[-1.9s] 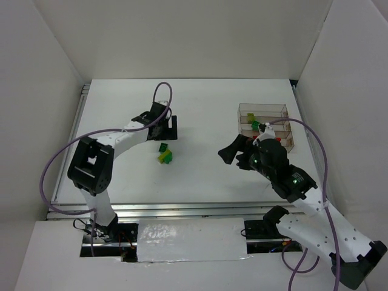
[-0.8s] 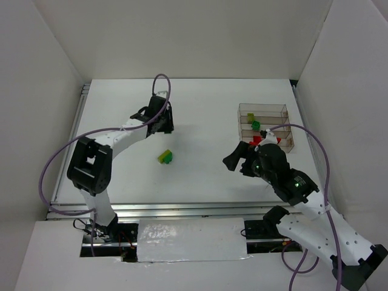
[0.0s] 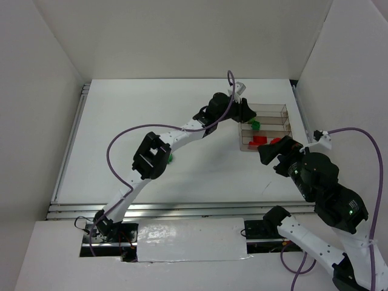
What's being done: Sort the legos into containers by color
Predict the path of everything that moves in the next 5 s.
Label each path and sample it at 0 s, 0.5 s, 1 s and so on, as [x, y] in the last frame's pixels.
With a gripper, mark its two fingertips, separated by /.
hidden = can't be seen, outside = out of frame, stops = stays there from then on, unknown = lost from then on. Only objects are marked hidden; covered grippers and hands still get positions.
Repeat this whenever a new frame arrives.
long lime brick: hidden hidden [164, 156] [164, 156] [164, 158] hidden [199, 174] [199, 174] [201, 174] [202, 187] [201, 197]
green rounded brick: [168, 158] hidden [168, 158] [168, 158] [167, 159] hidden [202, 178] hidden [204, 179] [205, 192] [205, 201]
robot's left gripper: [249, 111]/[255, 113] [245, 109]/[258, 115] [211, 111]/[230, 115] [144, 149]/[165, 148] [156, 156]/[174, 157] [173, 163]/[185, 168] [195, 171]/[203, 183] [196, 169]/[205, 182] [196, 169]/[208, 185] [190, 168]/[200, 189] [193, 196]/[196, 213]
robot's right gripper: [259, 144]/[278, 154] [260, 147]/[280, 155] [248, 150]/[268, 156] [224, 158]/[243, 161] [222, 163]/[240, 166] [219, 160]/[237, 164] [207, 159]/[220, 164] [199, 176]/[210, 178] [199, 175]/[205, 174] [205, 194]/[205, 186] [202, 202]/[200, 194]

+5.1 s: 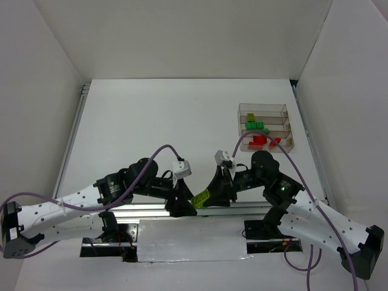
long lime brick: [201, 198] [201, 196] [201, 195] [201, 191] [201, 191] [173, 167] [165, 166] [172, 172] [180, 169] [187, 161] [191, 160]
green rounded brick: [205, 202] [205, 200] [206, 199] [206, 197] [206, 196] [201, 180] hidden hidden hidden [256, 129] [256, 129]
robot's left gripper: [194, 198]/[197, 213] [198, 199]/[200, 207] [197, 197]/[199, 205] [198, 194]/[200, 203] [199, 192]/[201, 201] [172, 169]/[177, 177] [161, 171]/[168, 175] [168, 178]/[175, 183] [175, 174]/[182, 179] [183, 162]/[190, 168] [189, 164]/[195, 171]
robot's right gripper: [202, 203]/[201, 195] [201, 202]/[199, 194] [202, 204]/[200, 194] [201, 205]/[199, 192] [201, 200]/[200, 191] [195, 185]/[198, 179] [246, 125]/[252, 129] [252, 120]/[259, 124] [238, 117]/[255, 127] [192, 159]/[205, 162] [188, 162]/[193, 163]

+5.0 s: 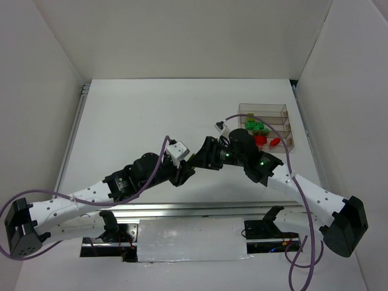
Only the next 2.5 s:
long lime brick: [191, 161] [200, 148] [254, 109] [271, 114] stops
robot's left gripper: [189, 164]/[195, 171] [174, 157]/[193, 167] [147, 165]/[169, 170] [146, 170]/[168, 175] [109, 142]/[134, 137] [74, 158]/[99, 148]
robot's right gripper: [187, 162]/[195, 164] [200, 145]/[204, 146] [257, 104]/[261, 108] [258, 99]/[271, 111] [255, 122]/[276, 129] [282, 163]/[304, 165]

